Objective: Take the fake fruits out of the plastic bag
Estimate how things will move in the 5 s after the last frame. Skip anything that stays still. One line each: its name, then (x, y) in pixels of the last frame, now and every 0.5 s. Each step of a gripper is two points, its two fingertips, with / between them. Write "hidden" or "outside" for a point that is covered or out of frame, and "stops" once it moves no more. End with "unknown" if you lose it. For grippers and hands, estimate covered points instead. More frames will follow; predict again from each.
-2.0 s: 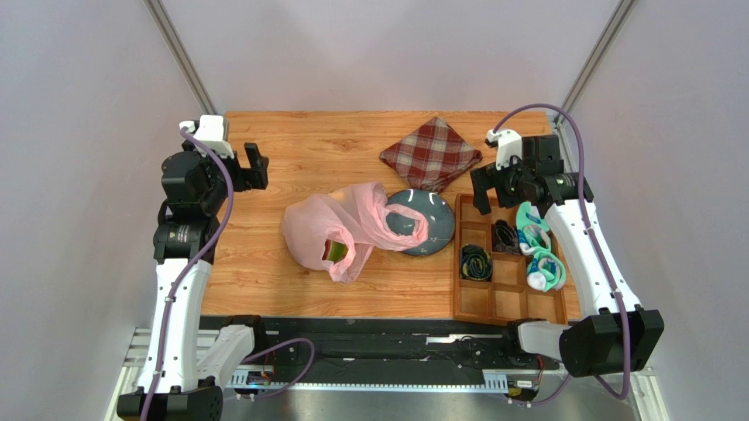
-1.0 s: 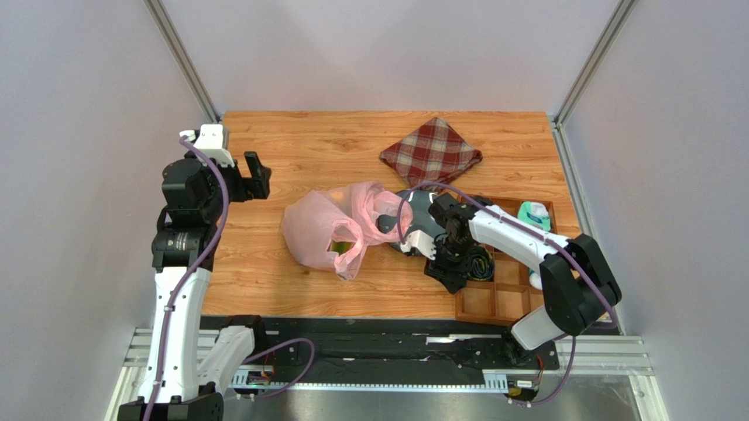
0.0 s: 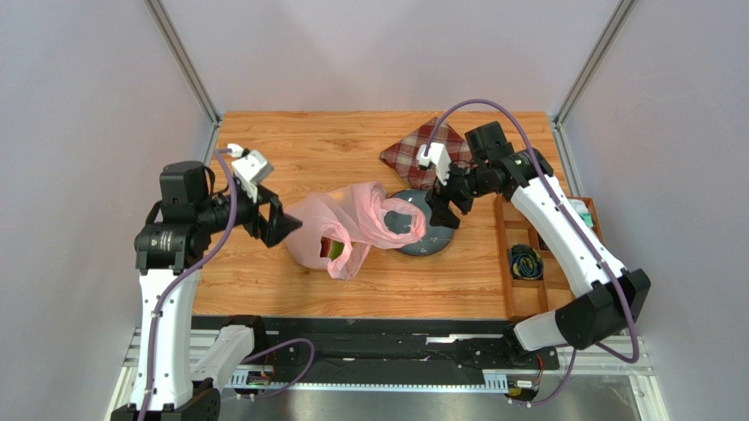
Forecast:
pink plastic bag: (344, 229) (344, 229) (344, 229) (340, 227) (334, 225) (327, 183) (336, 206) (336, 216) (339, 219) (330, 216) (318, 213)
fake watermelon slice: (332, 248) (332, 248) hidden hidden (337, 239) hidden hidden hidden (320, 229) (313, 229) (307, 230)
robot's left gripper: (280, 197)/(302, 222) (331, 237)/(338, 267) (352, 228)/(358, 251) (352, 232)/(354, 236) (347, 228)/(347, 228) (304, 81)/(304, 81) (306, 197)/(306, 197) (321, 223)/(321, 223) (311, 216)/(311, 216) (305, 227)/(305, 227) (297, 244)/(297, 244)
robot's right gripper: (431, 224)/(439, 198) (416, 270)/(411, 237) (407, 232)/(409, 203) (404, 248)/(399, 216) (387, 237)/(385, 226) (362, 76)/(362, 76) (398, 188)/(401, 184) (373, 188)/(383, 163) (337, 240)/(338, 235) (325, 223)/(329, 218) (304, 235)/(330, 219)

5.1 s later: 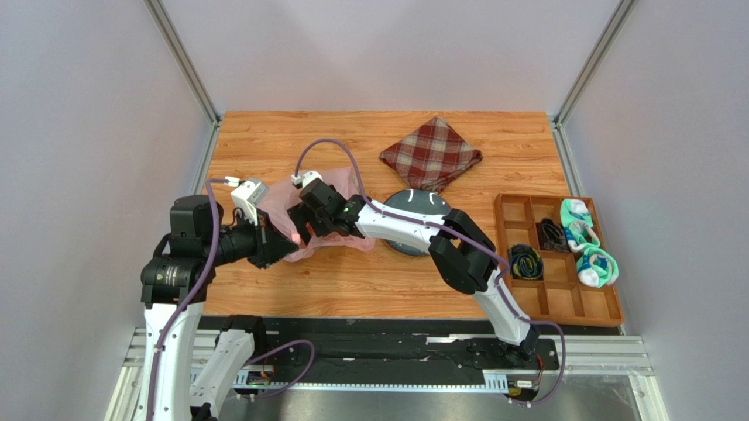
pink plastic bag: (316, 213) (316, 221) (321, 232) (329, 238) (326, 244) (320, 247) (314, 241) (319, 227) (321, 230) (320, 220) (330, 157)
fake watermelon slice: (307, 230) (308, 235) (312, 245) (316, 254) (312, 257) hidden hidden hidden hidden hidden hidden
robot's left gripper: (298, 245)/(298, 245) (300, 248)/(300, 248) (292, 246)/(292, 246) (293, 248)/(293, 248) (290, 246)/(290, 246) (291, 234)/(291, 234) (294, 211)/(294, 211) (294, 191)/(294, 191) (296, 206)/(296, 206) (294, 195)/(294, 195) (274, 97)/(274, 97)
robot's right gripper: (306, 233)/(331, 218) (317, 226)/(322, 223) (333, 238)/(339, 229) (308, 238)/(311, 231) (314, 251)/(316, 248) (309, 256)/(310, 253) (307, 252)/(310, 248) (337, 198)/(347, 183) (370, 226)/(379, 197) (376, 202)/(376, 202) (370, 86)/(370, 86)

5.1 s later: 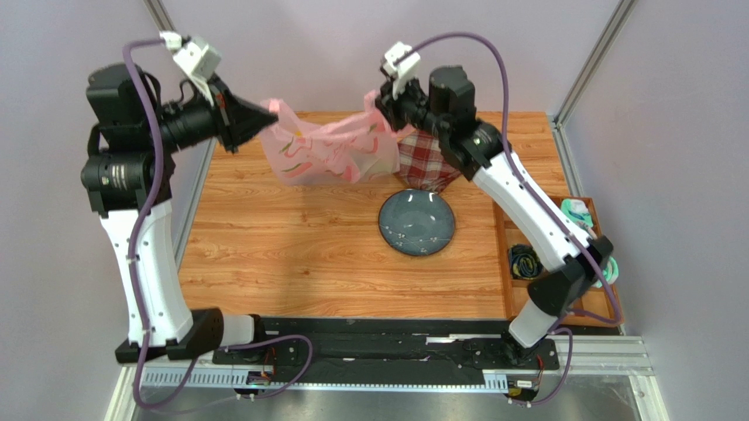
pink plastic bag: (331, 147) (336, 218) (326, 217) (335, 206) (335, 210) (332, 211) (332, 214) stops
fake watermelon slice: hidden hidden (321, 229) (324, 220) (322, 223) (320, 227) (319, 236) stops
robot's left gripper: (277, 114)/(277, 114) (308, 257)/(308, 257) (304, 247)/(304, 247) (302, 246)/(302, 246) (305, 238)/(305, 238) (304, 235)/(304, 235) (301, 244)/(301, 244) stops
robot's right gripper: (375, 105)/(375, 105) (389, 225)/(400, 215) (326, 234)/(327, 231) (387, 150)/(398, 141) (340, 196)/(349, 176) (329, 223)/(332, 220) (318, 250)/(332, 237) (307, 236)/(327, 215) (310, 241)/(330, 221) (320, 242)/(329, 230) (336, 246)/(340, 239)

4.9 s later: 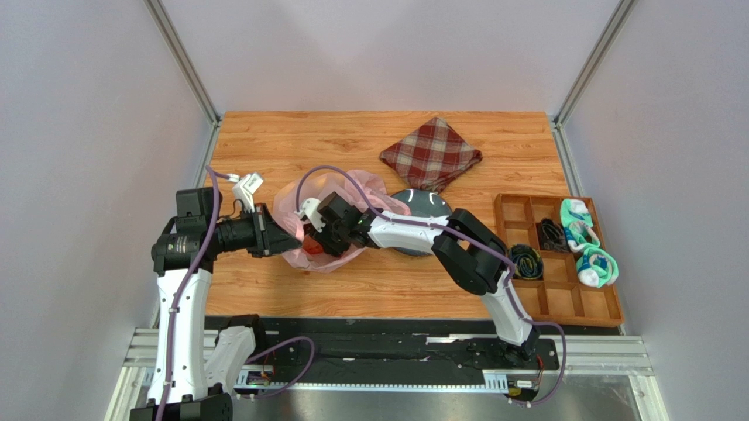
pink plastic bag: (332, 219) (340, 219) (345, 211) (346, 210) (346, 210) (346, 211) (338, 217) (337, 219) (325, 227) stops
fake watermelon slice: (321, 244) (332, 226) (375, 157) (442, 177) (435, 211) (419, 222) stops
yellow fake starfruit: hidden hidden (348, 210) (348, 210) (348, 210) (348, 211) (347, 213) (346, 215) hidden (339, 242) (341, 238)
robot's left gripper: (301, 243)/(301, 243) (298, 227)/(298, 227) (295, 220)/(295, 220) (294, 215)/(294, 215) (291, 215)/(291, 215) (293, 222)/(293, 222) (294, 227)/(294, 227) (295, 236)/(295, 236) (293, 246)/(293, 246) stops
robot's right gripper: (331, 247)/(336, 240) (351, 232)/(357, 219) (376, 190)/(384, 177) (466, 153)/(480, 151) (440, 215)/(453, 214) (411, 140)/(440, 132) (352, 234)/(353, 224) (345, 238)/(349, 231) (329, 237)/(340, 217) (330, 242)/(350, 219) (331, 238)/(353, 223)

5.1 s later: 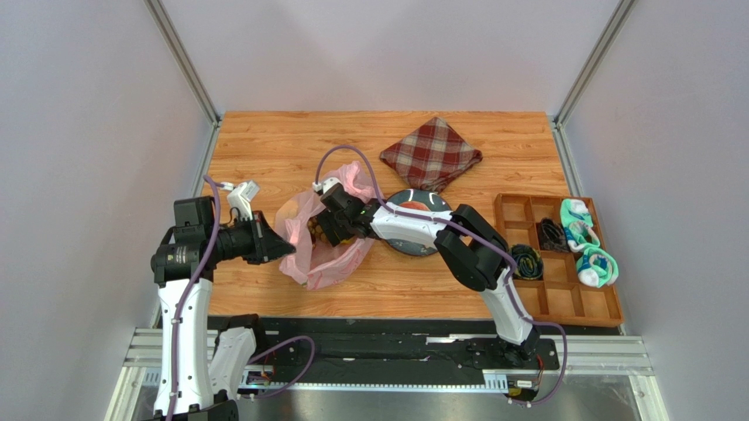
pink plastic bag: (326, 227) (328, 225) (334, 220) (340, 221) stops
yellow fake starfruit: (342, 237) (344, 234) (353, 226) (356, 237) (343, 233) (342, 239) (342, 240) (342, 240) (341, 238) (340, 227) (365, 194)
robot's right gripper: (334, 236)/(352, 223) (338, 235)/(354, 222) (325, 232)/(332, 214) (363, 137)/(365, 136) (401, 155)/(407, 149) (326, 228)/(327, 225) (331, 243)/(347, 227) (331, 238)/(357, 220) (329, 241)/(342, 230) (329, 221)/(341, 207) (335, 192)/(344, 177)

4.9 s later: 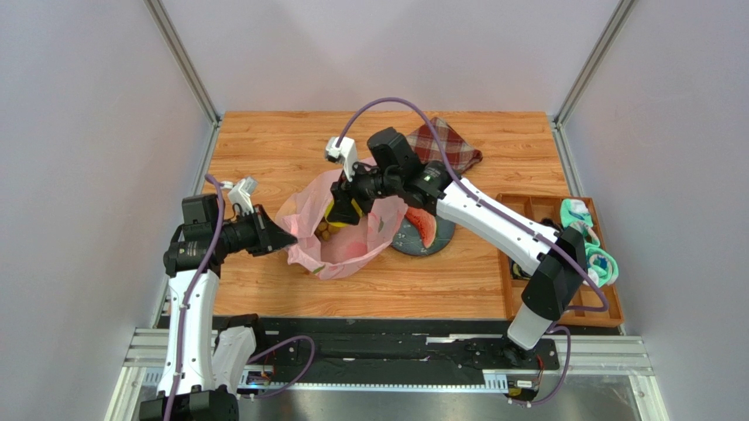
pink plastic bag: (342, 221) (343, 218) (343, 218) (343, 218) (343, 218) (343, 218) (343, 218) (339, 222) (336, 224) (321, 227) (319, 233)
yellow fake starfruit: (342, 213) (437, 136) (465, 192) (457, 201) (446, 201) (434, 210) stops
robot's left gripper: (296, 239)/(296, 239) (295, 238)/(295, 238) (293, 236)/(293, 236) (292, 236)/(292, 236) (291, 235)/(291, 235) (291, 236)/(291, 236) (290, 235)/(290, 235) (288, 236)/(288, 236) (287, 237)/(287, 237) (260, 222)/(260, 222) (268, 255)/(268, 255)
robot's right gripper: (330, 216)/(338, 199) (422, 132)/(438, 126) (452, 186)/(468, 190) (445, 194)/(461, 199) (434, 196)/(449, 200) (429, 198)/(451, 203) (390, 157)/(409, 144) (358, 226)/(364, 215) (341, 235)/(347, 221) (310, 274)/(320, 252) (306, 257)/(322, 230)

